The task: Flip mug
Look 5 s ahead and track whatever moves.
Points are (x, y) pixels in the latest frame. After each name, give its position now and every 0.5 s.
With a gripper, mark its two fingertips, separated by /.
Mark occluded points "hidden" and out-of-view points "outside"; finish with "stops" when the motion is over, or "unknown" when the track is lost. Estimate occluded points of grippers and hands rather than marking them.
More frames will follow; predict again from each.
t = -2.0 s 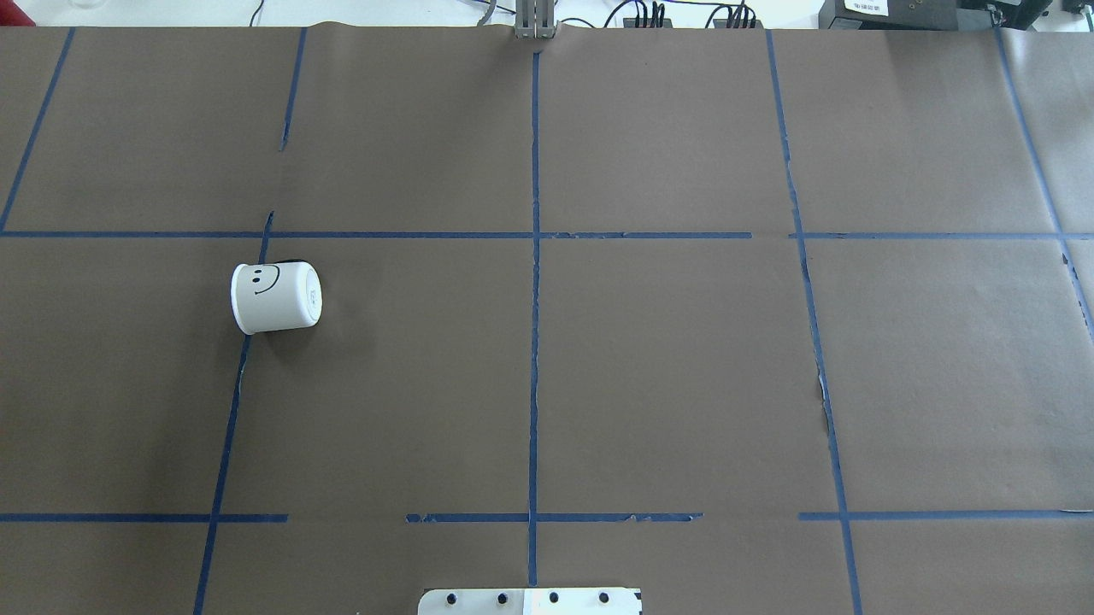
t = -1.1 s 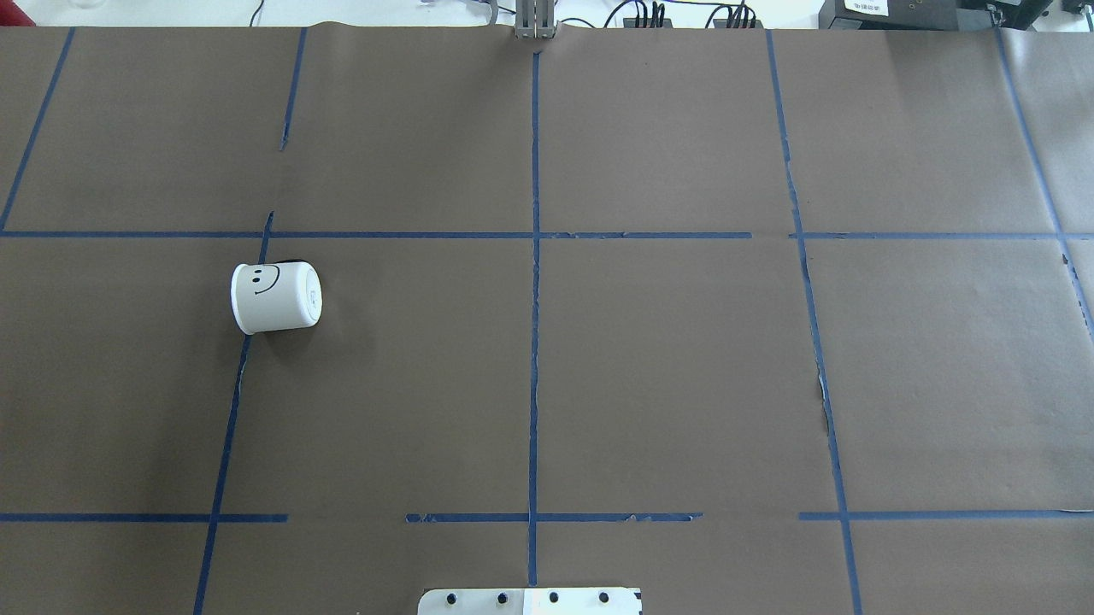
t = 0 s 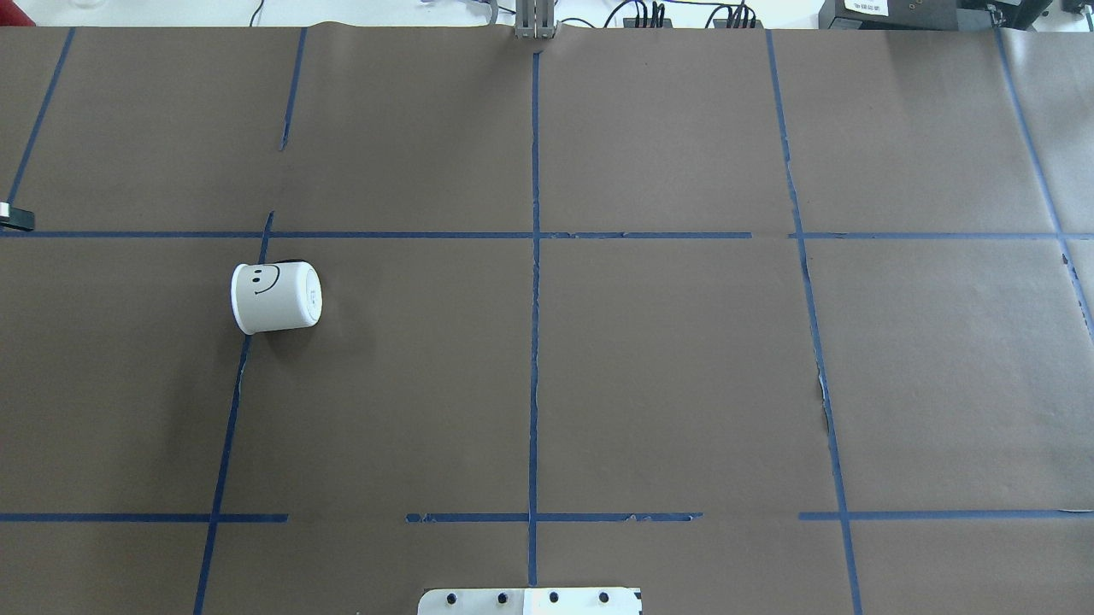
white smiley mug: (275, 297) (275, 297) (275, 297) (275, 297) (276, 298) (277, 299) (277, 299) (277, 299) (272, 296) (258, 249) (224, 234)
robot's left gripper: outside/(17, 222) (89, 249)/(122, 215) (174, 248)/(190, 209) (199, 283)/(201, 246) (245, 317)/(248, 285) (256, 320)/(261, 292) (251, 299)/(255, 270) (265, 290)/(270, 264) (273, 275)/(275, 265) (254, 231)/(254, 229) (150, 185)/(150, 183)

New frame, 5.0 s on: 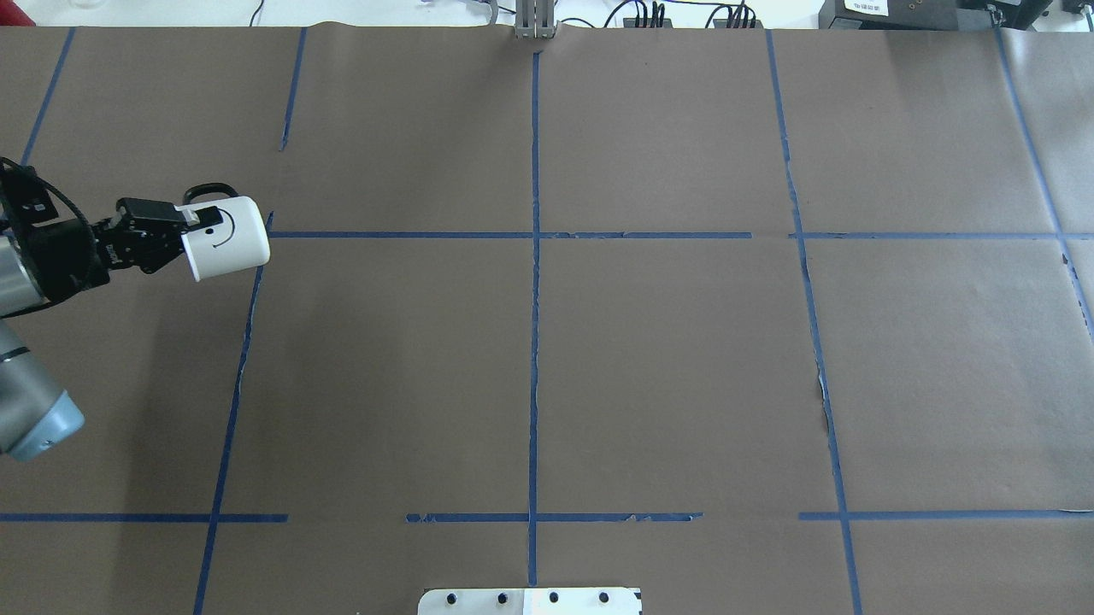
white smiley mug: (224, 234) (49, 203) (103, 191) (206, 192) (383, 244) (486, 279) (514, 291) (527, 299) stops
robot's left gripper: (150, 185)/(150, 183) (24, 181)/(26, 179) (53, 195)/(55, 193) (236, 167)/(240, 165) (408, 232)/(412, 231) (512, 271)/(516, 270) (548, 290)/(551, 289) (552, 303)/(556, 303) (546, 304)/(559, 301) (520, 289)/(579, 276) (449, 229)/(519, 217)

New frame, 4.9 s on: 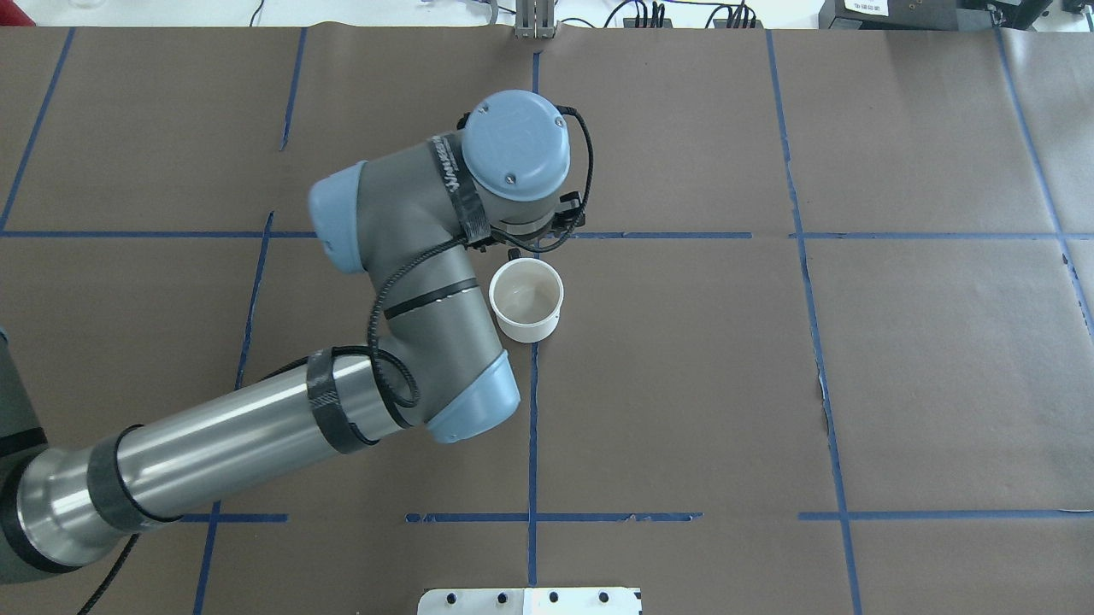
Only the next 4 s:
robot's left gripper: (481, 246)/(547, 233) (337, 181)/(415, 174) (104, 117)/(191, 129) outside outside outside outside outside outside

